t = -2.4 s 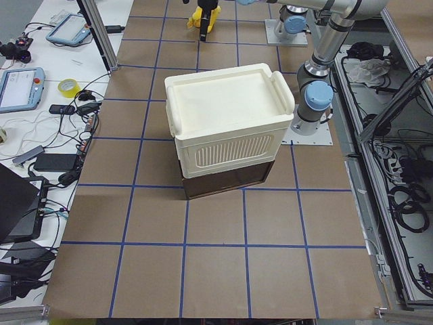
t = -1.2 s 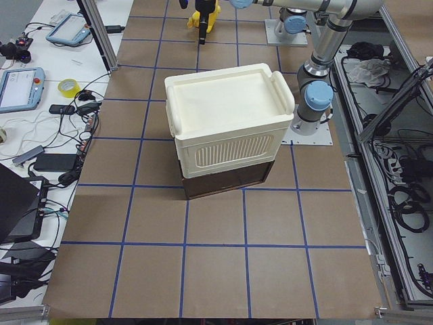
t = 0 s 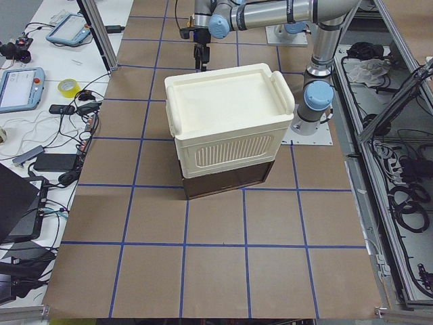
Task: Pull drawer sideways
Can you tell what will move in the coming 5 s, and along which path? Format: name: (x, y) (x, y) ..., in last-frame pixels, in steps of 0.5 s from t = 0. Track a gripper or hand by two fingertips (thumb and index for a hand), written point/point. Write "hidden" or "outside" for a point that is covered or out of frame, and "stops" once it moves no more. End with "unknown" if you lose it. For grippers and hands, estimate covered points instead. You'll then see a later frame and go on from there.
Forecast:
black robot gripper: (198, 69)/(204, 70) (197, 87)/(206, 88) (197, 101)/(207, 102) (198, 110)/(208, 110) (199, 118)/(209, 119) (199, 121)/(209, 121) stops
hand on the left: outside outside outside outside outside outside outside (395, 219)/(397, 226) (365, 134)/(369, 139) (340, 60)/(344, 64) outside

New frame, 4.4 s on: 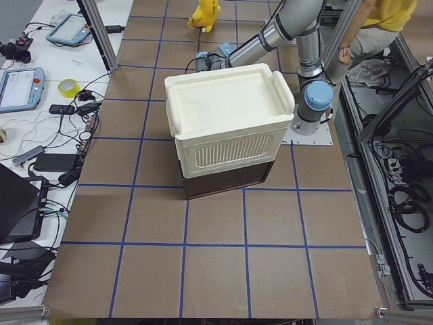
black robot gripper: (200, 122)/(208, 122) (201, 122)/(207, 122) (202, 122)/(206, 122) (202, 123)/(205, 123) (202, 122)/(205, 122) (202, 121)/(205, 121) (201, 117)/(204, 117) (200, 113)/(203, 113) (199, 110)/(202, 110) (198, 107)/(202, 107) (197, 103)/(202, 104)

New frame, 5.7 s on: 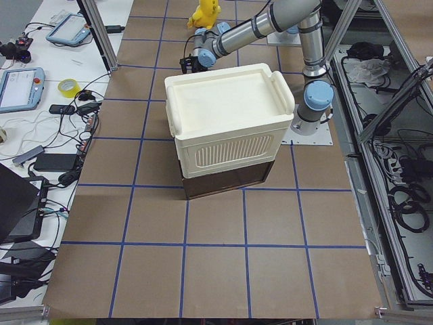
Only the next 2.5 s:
black robot gripper: (196, 97)/(202, 99) (191, 88)/(197, 90) (187, 79)/(192, 80) (184, 70)/(188, 71) (189, 62)/(192, 62) (194, 54)/(196, 53)

